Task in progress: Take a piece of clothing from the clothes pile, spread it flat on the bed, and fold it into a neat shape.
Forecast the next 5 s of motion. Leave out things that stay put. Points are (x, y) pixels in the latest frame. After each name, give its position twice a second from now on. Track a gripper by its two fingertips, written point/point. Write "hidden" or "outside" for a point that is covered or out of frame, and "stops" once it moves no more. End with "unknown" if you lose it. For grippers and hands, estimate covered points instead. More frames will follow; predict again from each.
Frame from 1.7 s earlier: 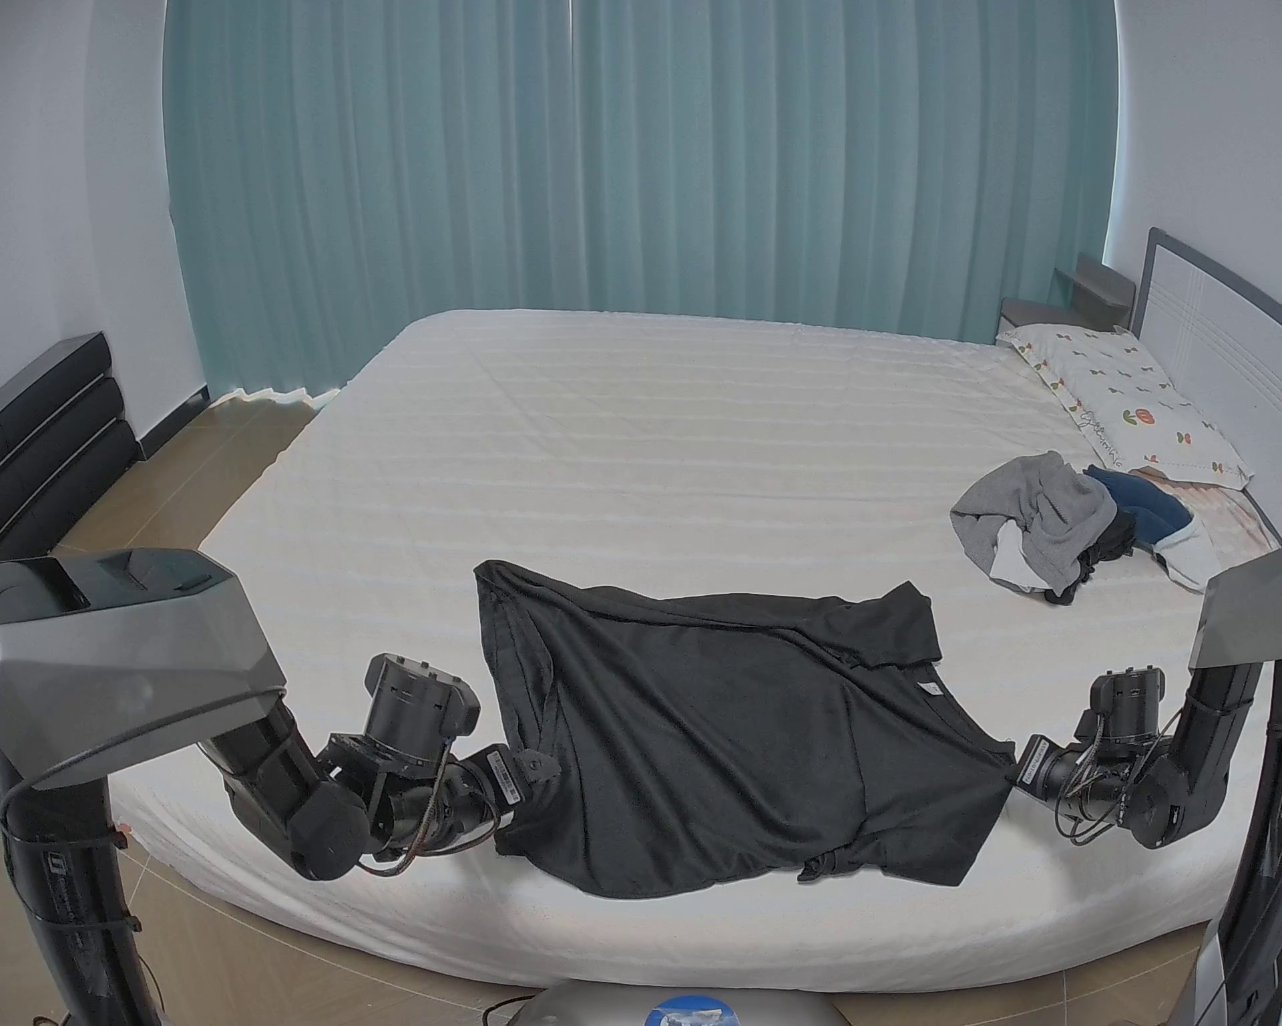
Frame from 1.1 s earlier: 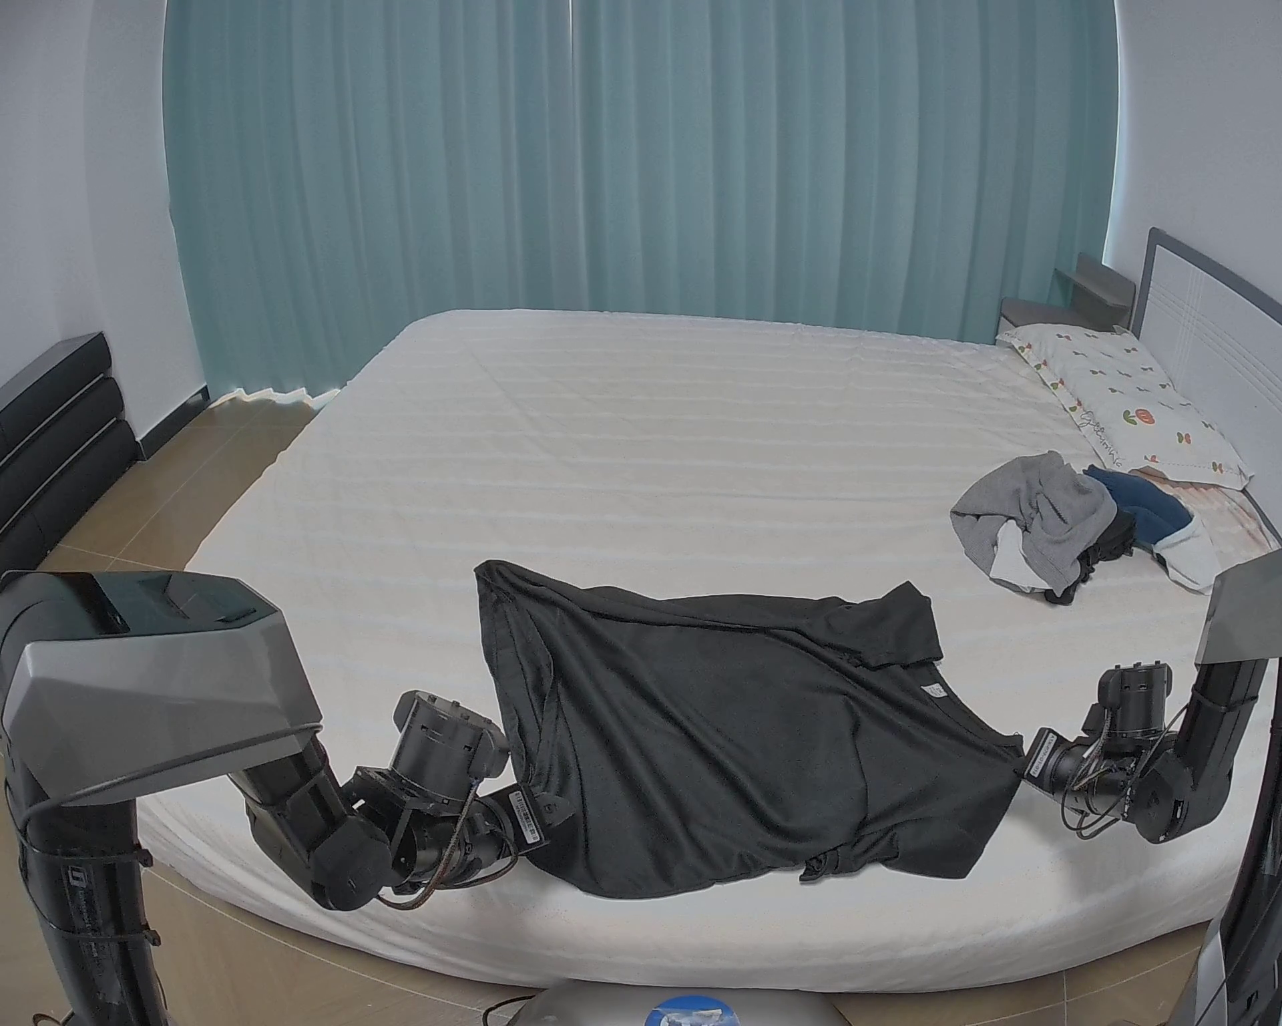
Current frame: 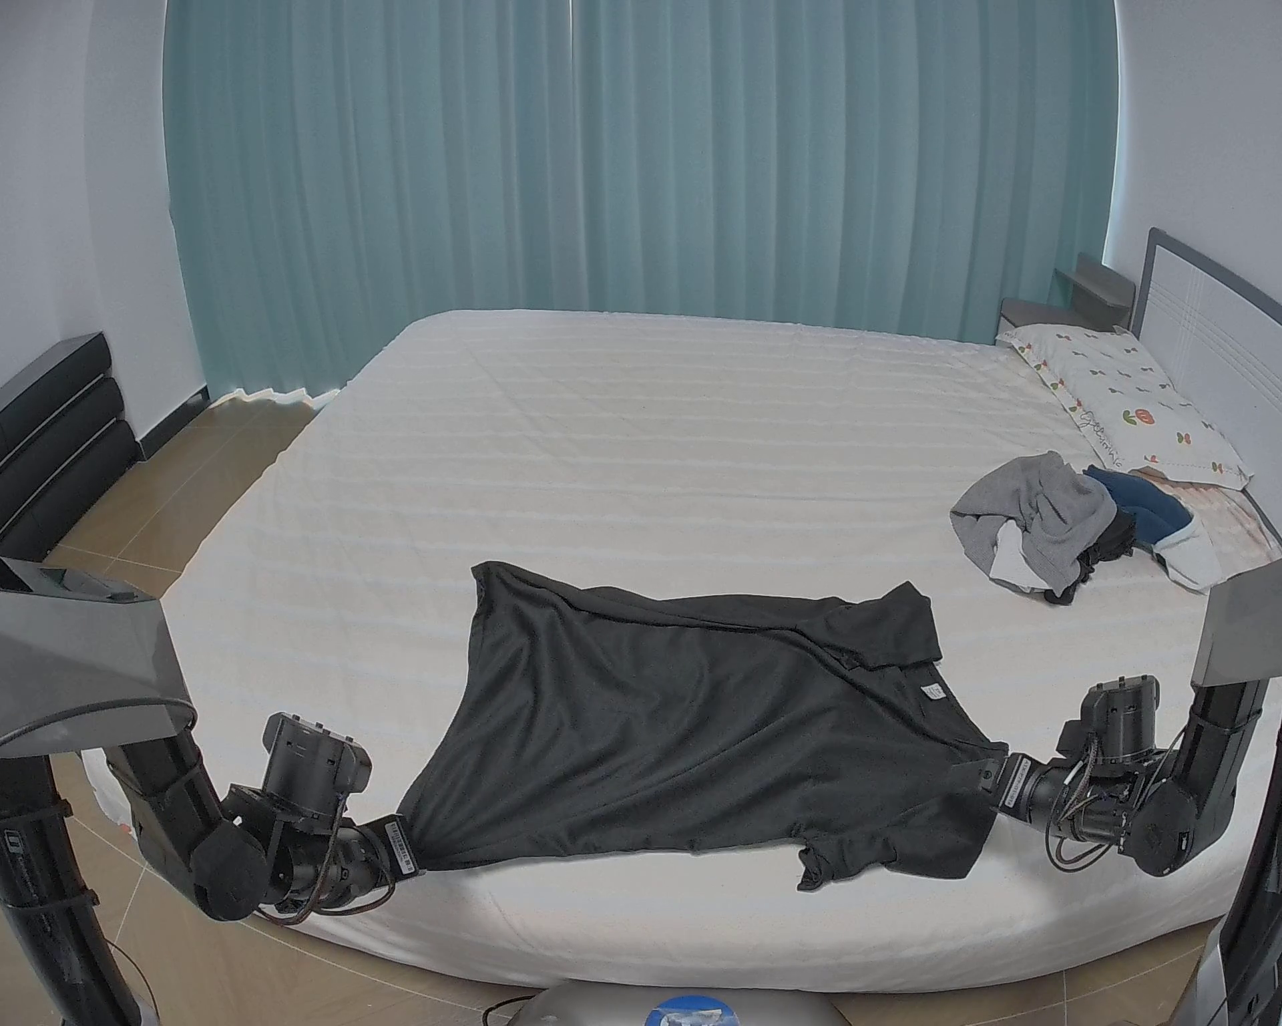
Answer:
black t-shirt: (703, 727) (705, 722) (707, 719) (709, 716) (708, 716) (707, 717) (704, 704) (701, 693) (701, 693) (701, 696) (703, 707)
robot's left gripper: (397, 859)/(402, 857) (371, 805)/(376, 803) (377, 777)/(380, 774) (375, 742)/(377, 738) (379, 759)/(381, 756) (379, 757)/(381, 754) (368, 713)/(370, 710) (369, 726)/(372, 723) stops
robot's right gripper: (954, 769)/(1014, 801) (957, 769)/(1012, 807) (981, 733)/(986, 737) (973, 693)/(985, 704) (968, 747)/(1019, 783) (976, 740)/(981, 744) (967, 665)/(969, 667) (929, 640)/(960, 669) (932, 697)/(978, 741) (871, 772)/(927, 805) (901, 793)/(907, 796)

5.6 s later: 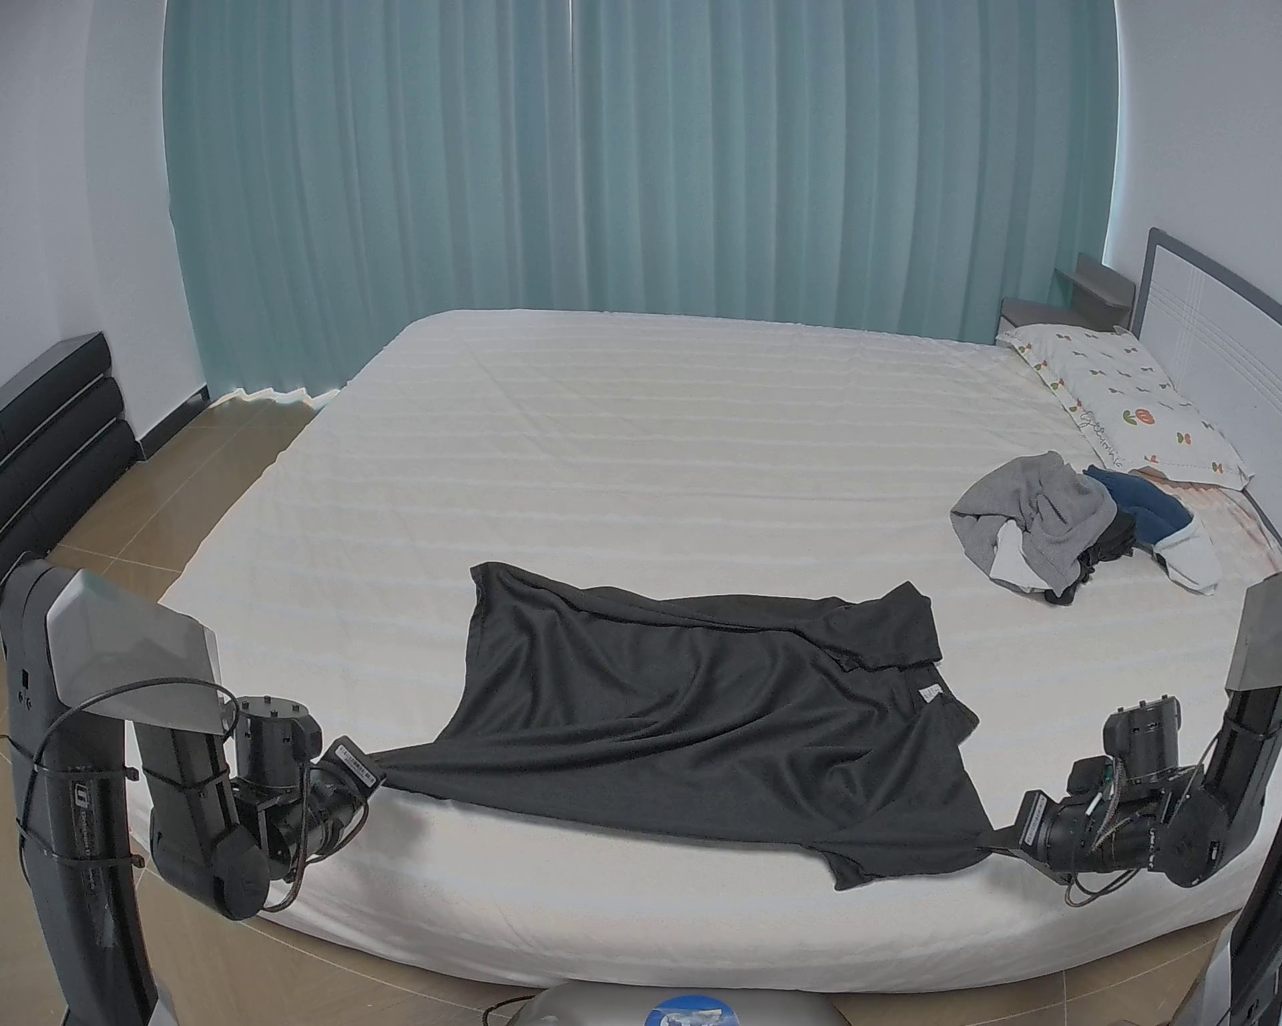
black t-shirt: (705, 721) (704, 746) (699, 767) (702, 770) (704, 772) (705, 772) (705, 775) (707, 777) (719, 785) (733, 794) (733, 810)
robot's left gripper: (364, 778)/(366, 775) (368, 839)/(372, 837) (378, 895)/(385, 894) (349, 893)/(431, 878) (347, 845)/(417, 810) (355, 828)/(417, 782) (359, 822)/(421, 777) stops
robot's right gripper: (988, 837)/(991, 839) (1011, 895)/(1014, 896) (1016, 918)/(1020, 919) (985, 838)/(1042, 866) (983, 762)/(1035, 798) (968, 758)/(1004, 815) (981, 735)/(1011, 799) (978, 742)/(1008, 806) (978, 742)/(1008, 806) (967, 728)/(999, 791) (926, 660)/(961, 725)

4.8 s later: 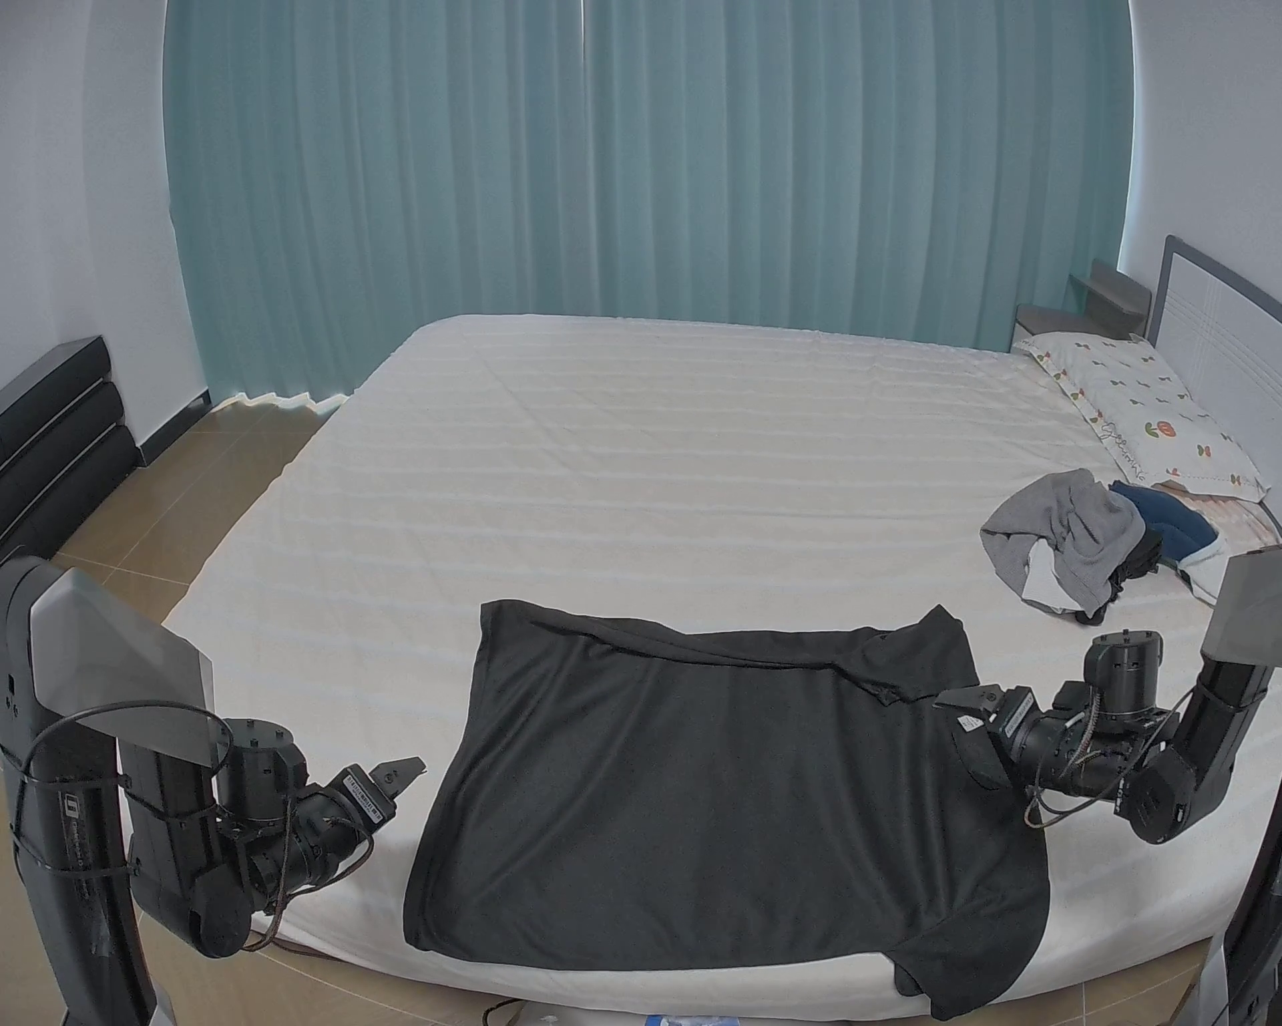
robot's left gripper: (362, 816)/(420, 766) (375, 818)/(432, 767) (380, 817)/(436, 766) (380, 817)/(436, 766) (381, 817)/(437, 766) (381, 817)/(437, 767) (381, 818)/(437, 767) (377, 803)/(432, 751) (387, 716)/(443, 661) (428, 583)/(481, 525) (464, 612)/(516, 559)
robot's right gripper: (939, 684)/(973, 749) (903, 629)/(941, 693) (864, 643)/(911, 700) (856, 602)/(906, 654) (854, 497)/(900, 550) (873, 491)/(919, 541) (894, 459)/(929, 520) (912, 541)/(949, 604) (967, 594)/(986, 671) (995, 600)/(999, 681) (994, 627)/(994, 707)

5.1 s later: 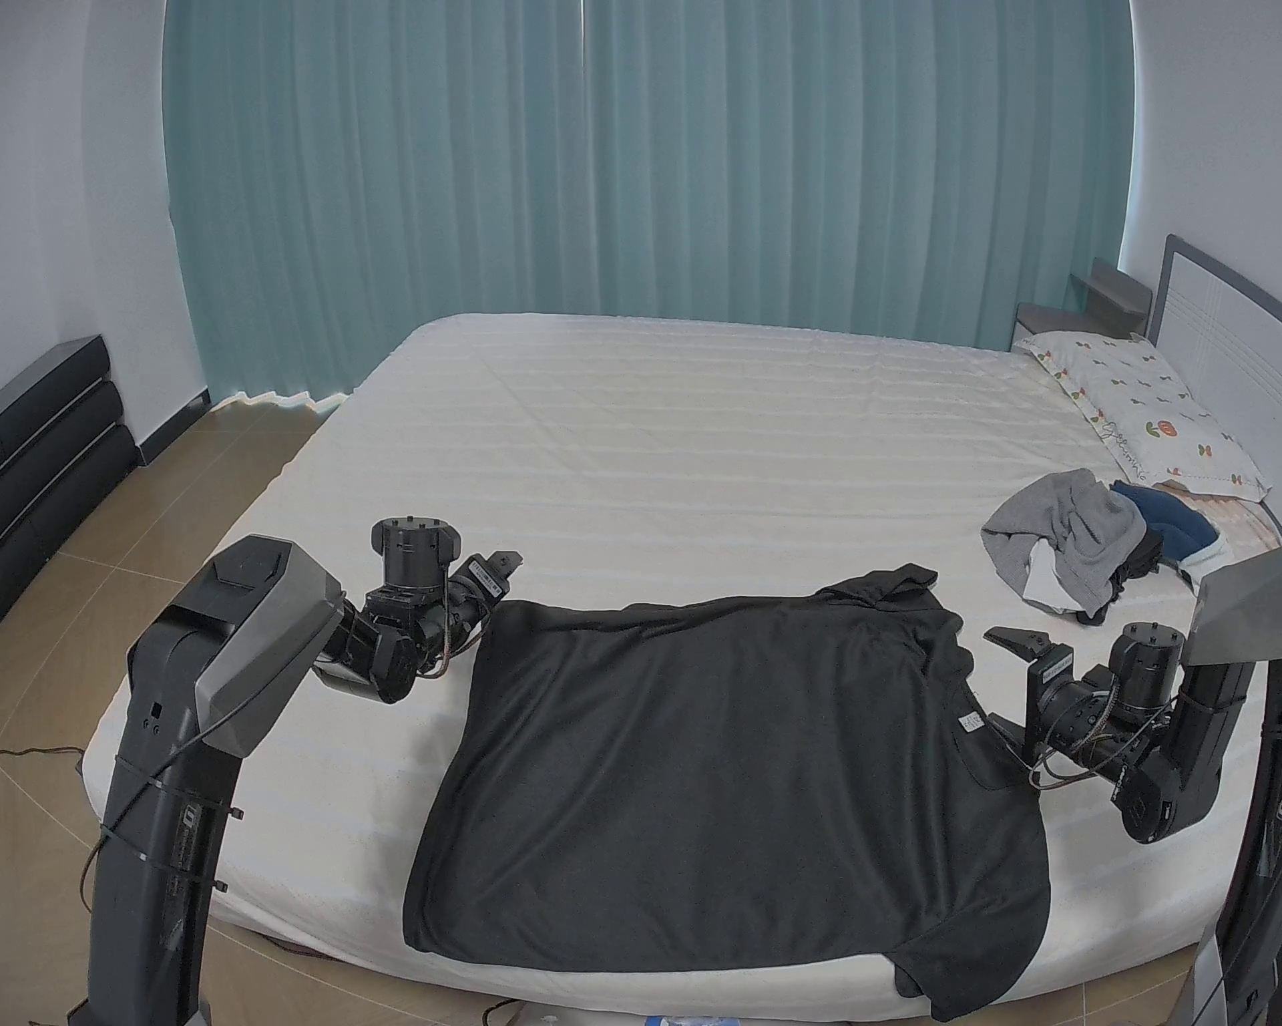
black t-shirt: (739, 790) (739, 790) (737, 784) (734, 777) (729, 775) (725, 775) (725, 778) (725, 778) (723, 759) (721, 727) (721, 721)
robot's left gripper: (465, 618)/(516, 566) (487, 623)/(515, 596) (471, 572)/(474, 569) (458, 568)/(461, 565) (451, 568)/(453, 565) (439, 576)/(450, 564) (412, 612)/(458, 557) (410, 628)/(455, 565) (397, 694)/(448, 628) (398, 789)/(463, 738) (397, 837)/(475, 804)

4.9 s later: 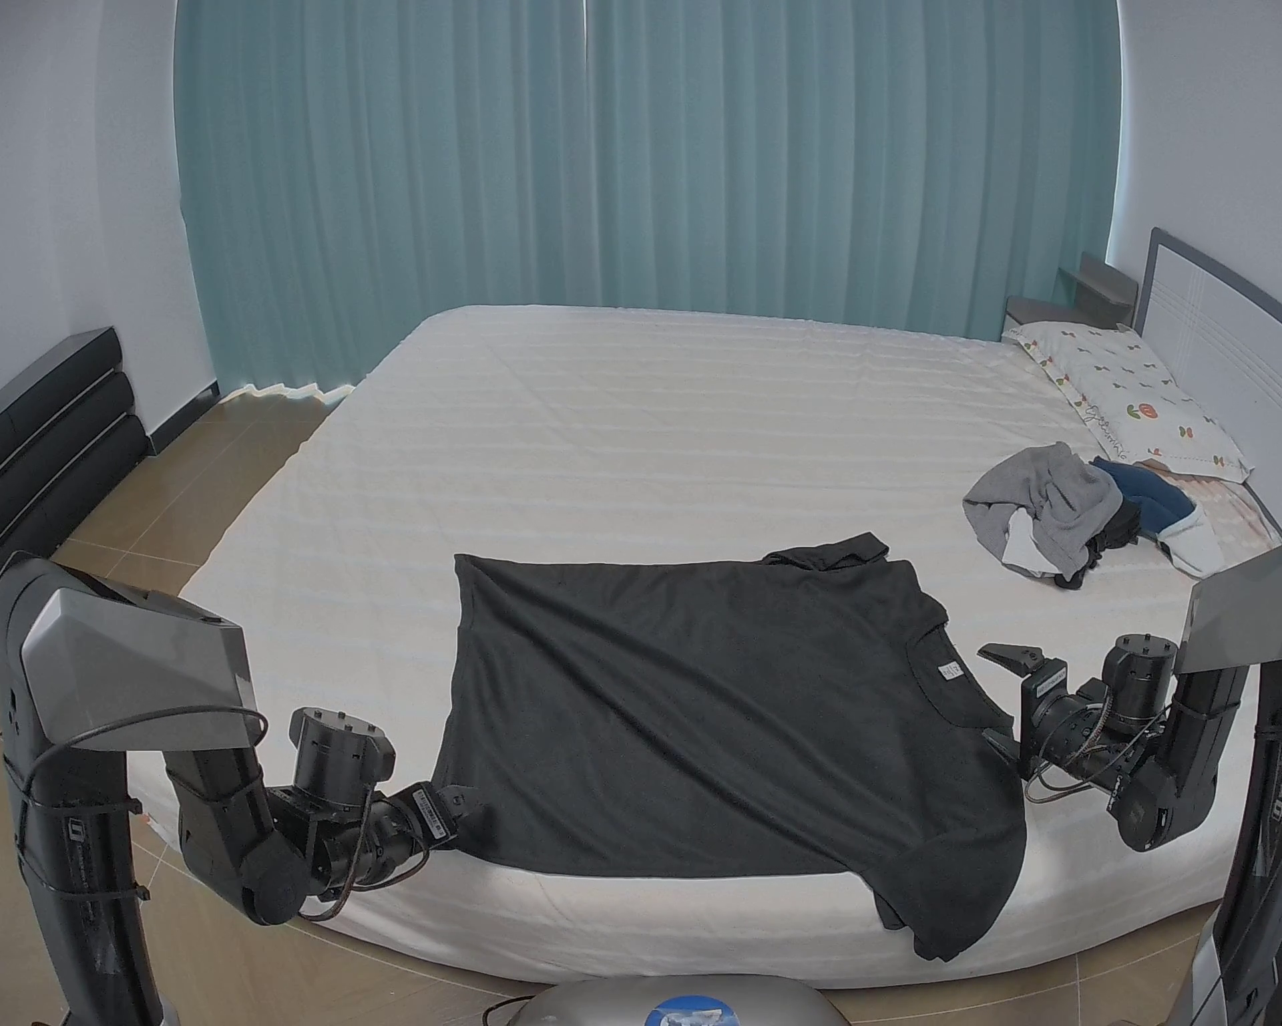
black t-shirt: (721, 721) (719, 722) (709, 724) (697, 727) (695, 727) (696, 726) (699, 720) stops
robot's left gripper: (398, 835)/(475, 800) (431, 839)/(458, 829) (400, 854)/(406, 853) (375, 872)/(380, 871) (378, 868)/(384, 867) (378, 863)/(384, 863) (391, 830)/(396, 828) stops
robot's right gripper: (987, 644)/(989, 724) (987, 653)/(994, 730) (989, 679)/(1017, 740) (992, 722)/(1033, 770) (974, 751)/(1014, 787) (995, 754)/(997, 756) (1005, 705)/(1008, 708) (974, 680)/(1012, 718) (956, 760)/(1004, 791) (937, 804)/(987, 827) (944, 816)/(972, 829)

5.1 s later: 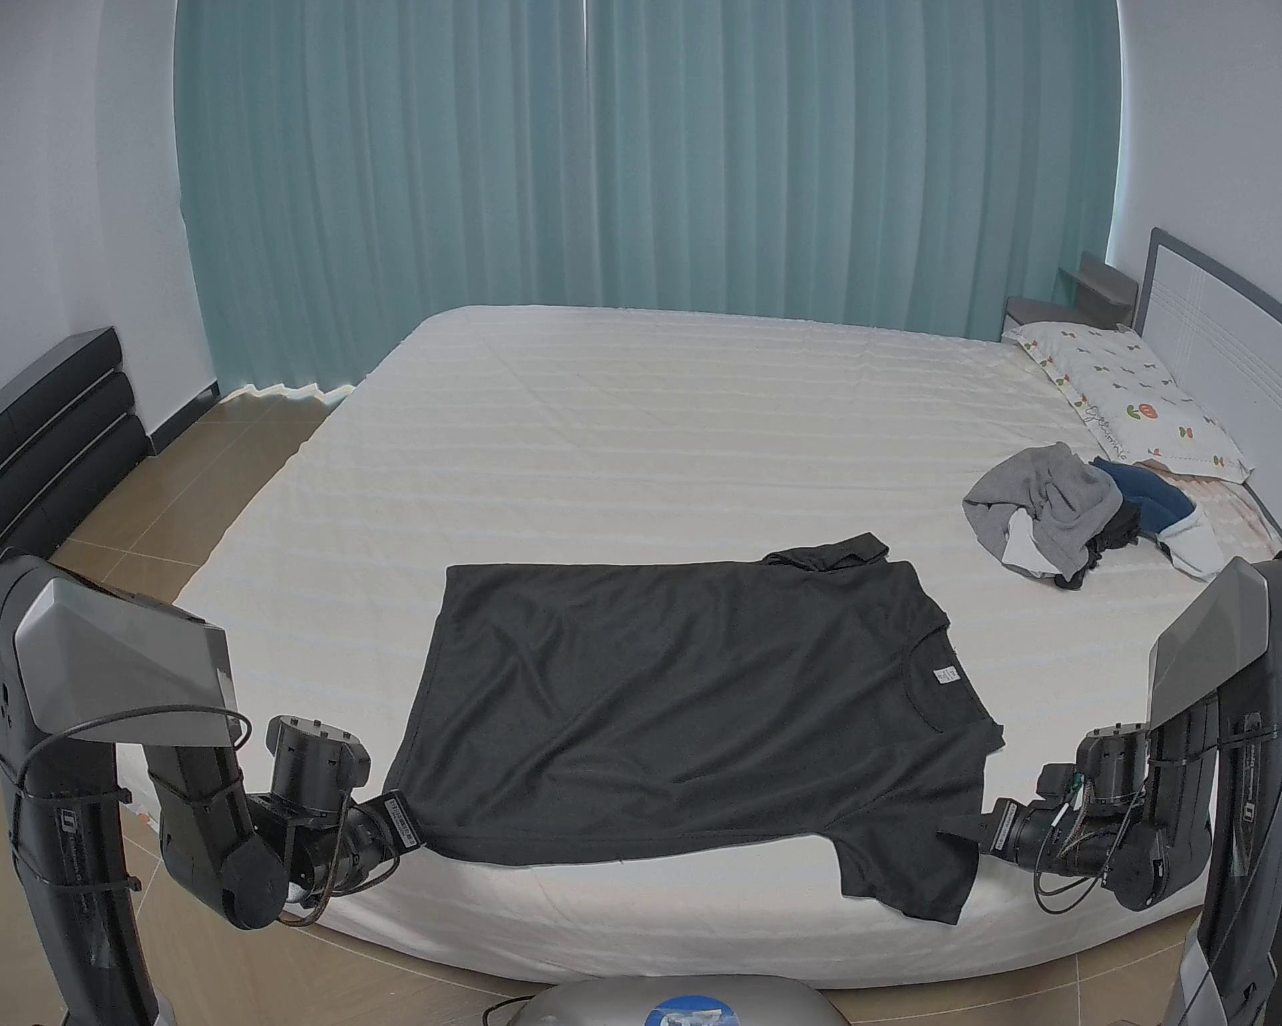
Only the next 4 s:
black t-shirt: (701, 713) (701, 713) (706, 715) (704, 717) (700, 721) (696, 729) (693, 738) (690, 739) (690, 717)
robot's left gripper: (395, 824)/(401, 822) (389, 821)/(394, 819) (377, 816)/(382, 814) (354, 818)/(359, 817) (329, 811)/(334, 810) (324, 785)/(329, 784) (326, 850)/(332, 851) (325, 859)/(331, 860) (337, 782)/(342, 780)
robot's right gripper: (953, 821)/(967, 827) (977, 824)/(980, 825) (1001, 824)/(1004, 826) (1008, 877)/(1011, 878) (1032, 844)/(1035, 844) (1053, 803)/(1056, 804) (1040, 859)/(1043, 859) (1042, 838)/(1045, 839) (1042, 792)/(1045, 793)

